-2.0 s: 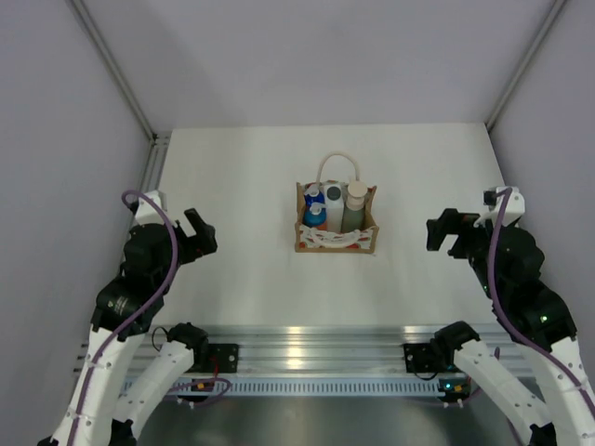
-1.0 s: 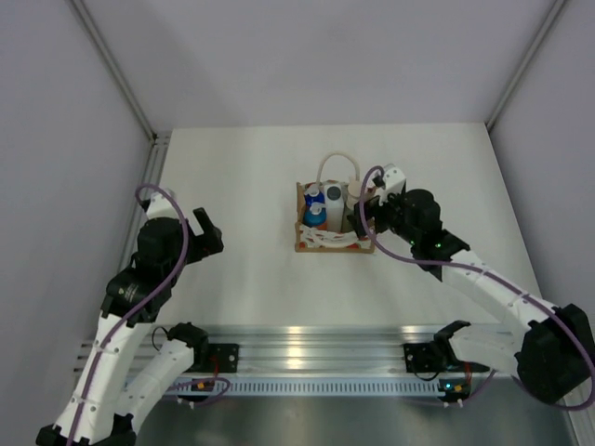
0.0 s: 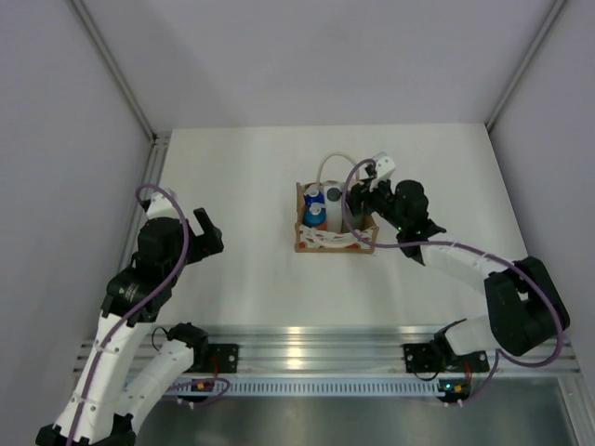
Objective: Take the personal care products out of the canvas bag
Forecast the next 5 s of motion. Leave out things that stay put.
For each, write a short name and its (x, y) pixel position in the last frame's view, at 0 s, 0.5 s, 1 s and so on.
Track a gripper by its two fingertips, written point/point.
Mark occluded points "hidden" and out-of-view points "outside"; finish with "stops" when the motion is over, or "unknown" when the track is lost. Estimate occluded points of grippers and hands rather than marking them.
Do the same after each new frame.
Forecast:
grey-green bottle with beige cap: (353, 211) (353, 211) (354, 209) (361, 186) (405, 170) (403, 188) (403, 194) stops
robot's left gripper: (184, 242)/(219, 231) (184, 242)/(219, 231) (183, 242)/(218, 231) (182, 242)/(216, 231) (180, 243)/(214, 232) (178, 243)/(213, 232) (179, 243)/(213, 232) (179, 243)/(213, 232) (217, 233)/(247, 221) (267, 223)/(297, 216) (276, 227)/(304, 221)
robot's right gripper: (343, 192)/(359, 181) (343, 191)/(355, 182) (345, 189)/(357, 180) (358, 153)/(373, 144) (405, 116)/(425, 112) (406, 153)/(423, 150) (406, 166)/(422, 163) (403, 149)/(437, 145) (354, 160)/(387, 162) (333, 190)/(361, 187) (324, 203)/(349, 197)

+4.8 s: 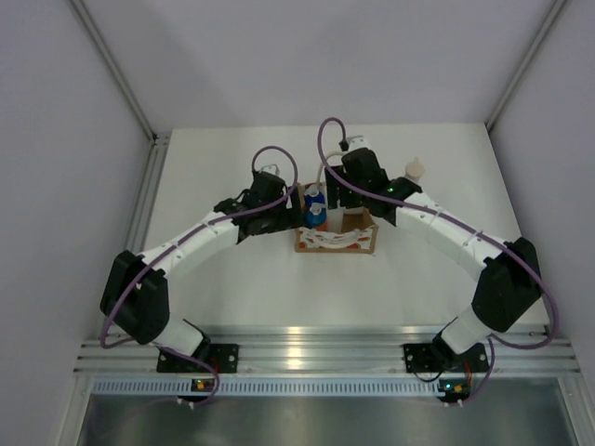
white bottle with dark cap: (335, 210) (337, 212) (339, 213) (341, 212) (344, 212) (348, 210) (354, 196) (373, 183) (400, 198) (428, 223) (425, 232)
robot's left gripper: (275, 227)/(304, 221) (277, 227)/(306, 222) (276, 228)/(306, 223) (275, 226)/(305, 220) (269, 218)/(300, 211) (256, 214)/(288, 208) (247, 216)/(280, 210) (243, 219)/(277, 213) (244, 219)/(277, 213) stops
robot's right gripper: (329, 198)/(355, 194) (326, 204)/(349, 199) (327, 206)/(343, 202) (329, 205)/(343, 202) (331, 204)/(345, 201) (337, 204)/(351, 200) (342, 187)/(357, 183) (363, 168)/(380, 164) (419, 177)/(438, 177) (425, 213)/(443, 214) (418, 227)/(434, 229)

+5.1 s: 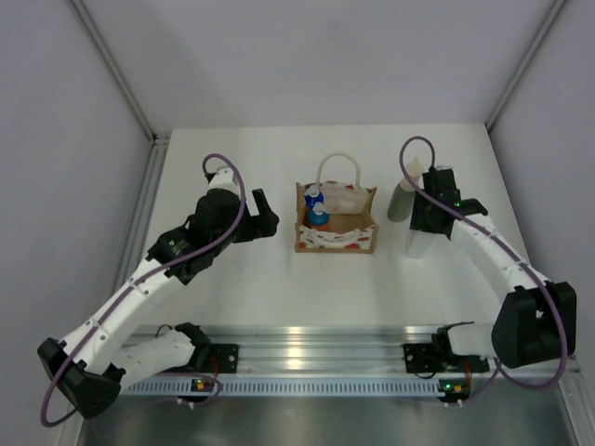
robot's left gripper: (244, 223)/(277, 218) (246, 225)/(279, 220) (261, 210)/(294, 207) (296, 174)/(324, 179) (308, 186)/(325, 192) (309, 188)/(325, 195) (304, 193)/(326, 202) (305, 192)/(328, 202) (303, 191)/(327, 201) (300, 186)/(324, 194) (301, 186)/(321, 192)
robot's right gripper: (417, 225)/(433, 227) (415, 215)/(439, 219) (419, 195)/(445, 199) (412, 205)/(436, 207) (408, 208)/(432, 209) stops

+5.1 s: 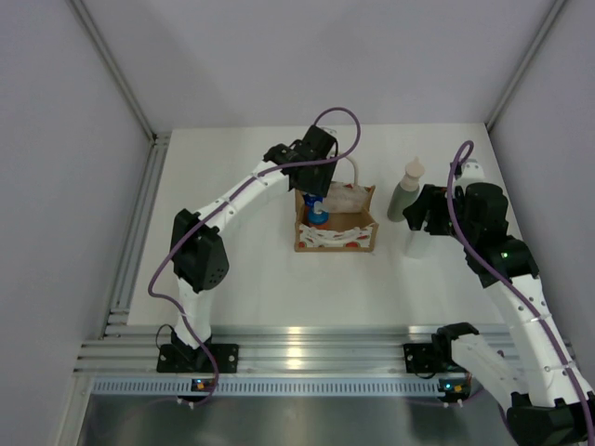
orange pump bottle with dark blue top: (313, 204) (313, 204) (313, 204) (314, 204) (314, 203) (314, 200) (314, 197) (311, 186) (277, 162) (249, 175) (250, 224)
robot's left gripper: (301, 186)/(321, 192) (305, 190)/(320, 195) (305, 192)/(320, 198) (309, 192)/(319, 195) (308, 190)/(318, 193) (309, 184)/(320, 187) (309, 179)/(320, 182) (304, 166)/(315, 168) (274, 135)/(286, 136) (236, 146)/(248, 145) (238, 202)/(248, 200)

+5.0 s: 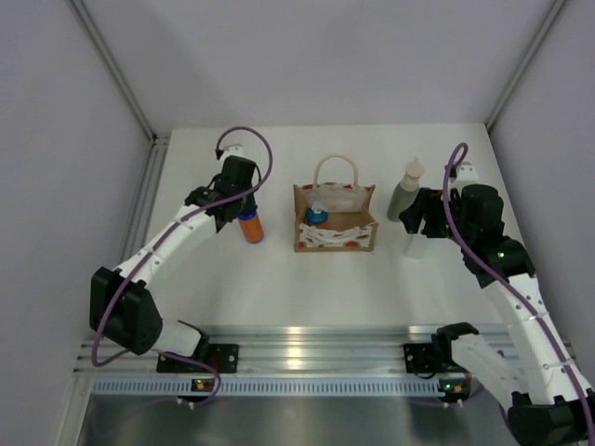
orange pump bottle with dark blue top: (250, 225) (254, 233) (257, 262) (253, 272) (250, 280) (246, 289) (250, 271) (251, 241) (251, 237) stops
robot's left gripper: (238, 203)/(248, 201) (244, 195)/(246, 195) (236, 198)/(256, 193) (222, 243)/(253, 229) (226, 289)/(251, 268) (234, 299)/(249, 285) (240, 282)/(252, 264) (247, 246)/(249, 224) (250, 244)/(251, 221) stops
robot's right gripper: (401, 214)/(424, 215) (394, 217)/(415, 216) (370, 218)/(390, 214) (334, 237)/(352, 224) (346, 225)/(367, 212) (352, 229)/(372, 216) (321, 238)/(337, 224) (278, 241)/(297, 227) (255, 238)/(277, 227) (250, 240)/(270, 231) (251, 239)/(266, 233)

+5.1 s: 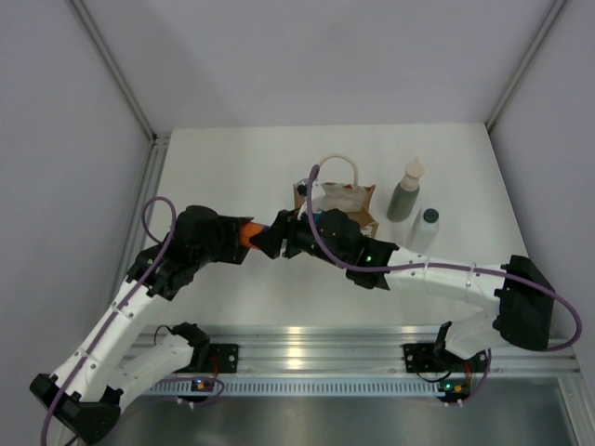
orange pump bottle with dark blue top: (252, 235) (257, 238) (291, 256) (354, 279) (368, 294) (376, 289) (395, 280) stops
robot's left gripper: (250, 242)/(250, 219) (248, 245)/(250, 210) (245, 257)/(255, 225) (240, 265)/(257, 238) (238, 267)/(259, 241) (238, 268)/(259, 243) (238, 268)/(259, 243) (237, 267)/(261, 244) (236, 264)/(263, 245) (234, 258)/(265, 249) (213, 254)/(247, 249)
robot's right gripper: (251, 238)/(266, 233) (252, 235)/(267, 229) (282, 253)/(299, 245) (348, 270)/(365, 263) (369, 259)/(377, 258) (378, 253)/(383, 252) (389, 247)/(401, 246) (382, 243)/(414, 241) (353, 193)/(385, 187) (318, 211)/(340, 195) (313, 222)/(330, 205)

